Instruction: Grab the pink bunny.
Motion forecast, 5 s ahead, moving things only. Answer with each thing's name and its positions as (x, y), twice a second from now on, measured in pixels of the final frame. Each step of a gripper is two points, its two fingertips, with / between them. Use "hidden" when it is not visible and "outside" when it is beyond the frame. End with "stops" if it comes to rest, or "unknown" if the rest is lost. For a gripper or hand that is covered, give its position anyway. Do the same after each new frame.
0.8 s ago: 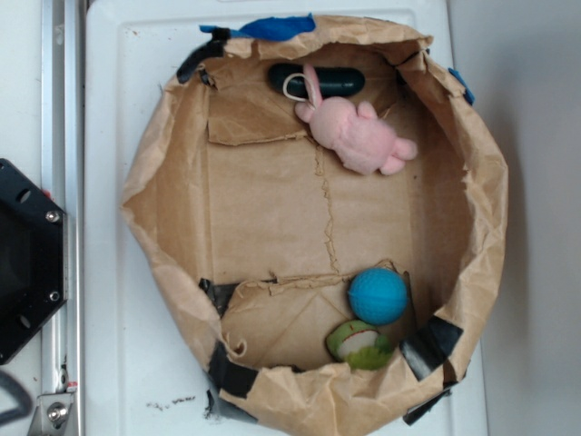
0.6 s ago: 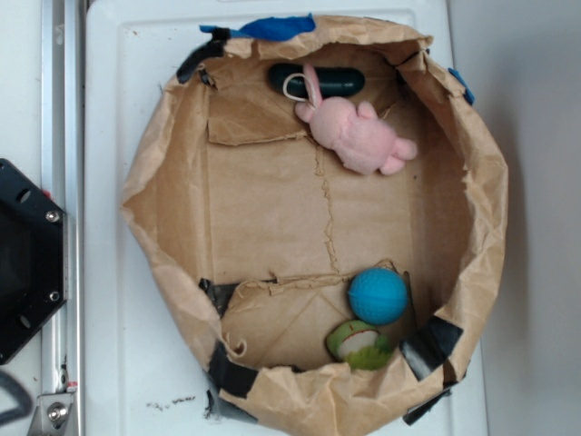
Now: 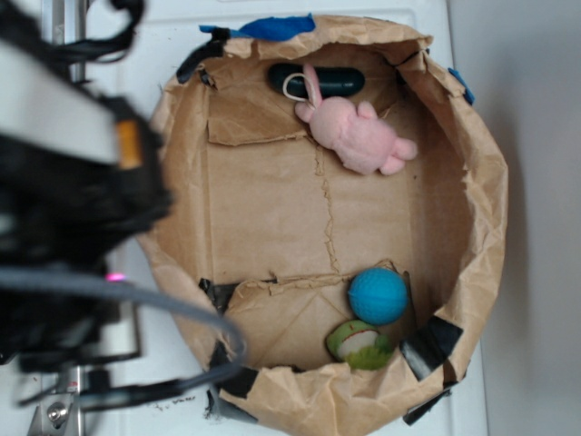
pink plush bunny: (355, 133) hidden hidden (355, 133) (355, 133) (355, 133) (355, 133) (352, 136) (354, 140) (355, 142) (320, 165)
robot's right gripper: (128, 173)/(134, 317) (333, 132)/(305, 257) (408, 118)/(329, 202) (376, 139)/(305, 202) (381, 148)/(322, 214) (383, 139)/(327, 202) (383, 139)/(327, 202) (389, 130)/(337, 189) (386, 142)/(351, 181) (384, 144)/(353, 179) (355, 167)/(326, 207)

